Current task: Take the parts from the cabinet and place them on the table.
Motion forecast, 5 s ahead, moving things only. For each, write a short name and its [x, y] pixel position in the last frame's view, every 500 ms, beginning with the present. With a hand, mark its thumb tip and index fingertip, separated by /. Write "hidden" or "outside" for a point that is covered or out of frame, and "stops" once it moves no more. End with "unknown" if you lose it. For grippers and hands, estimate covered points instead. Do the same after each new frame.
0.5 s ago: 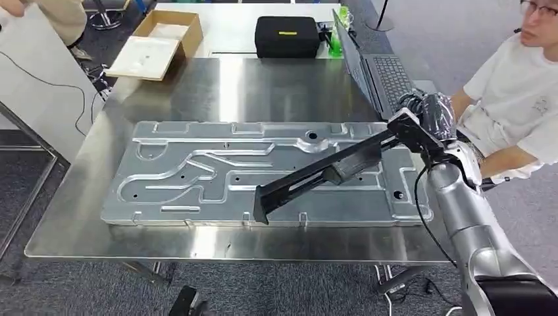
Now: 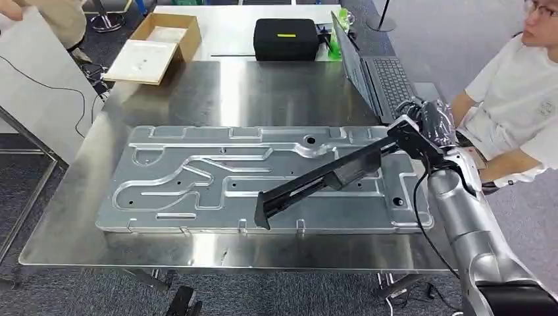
black perforated metal bracket: [337, 173] [351, 176] [365, 180] [373, 185] [373, 192] [372, 195] [374, 197] [391, 204] [421, 221] [455, 245] [488, 280]
right robot hand: [398, 129]/[396, 111] [395, 123]/[399, 107] [392, 117]/[402, 103] [390, 112]/[406, 97] [383, 111]/[404, 82] [351, 118]/[366, 53] [323, 146]/[339, 64] [313, 167]/[331, 83] [312, 163]/[330, 77] [311, 153]/[328, 67] [311, 155]/[327, 68]

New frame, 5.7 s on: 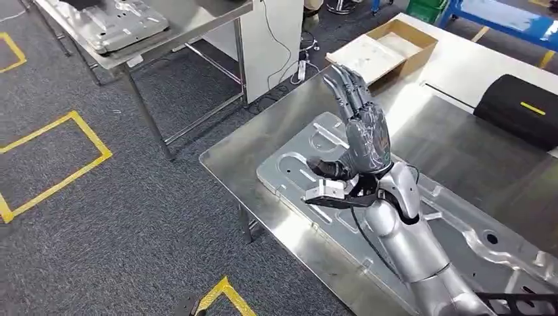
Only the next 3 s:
right robot hand: [308, 161]/[324, 77] [300, 162]/[316, 74] [293, 163]/[308, 72] [287, 163]/[302, 70] [286, 161]/[301, 68] stops

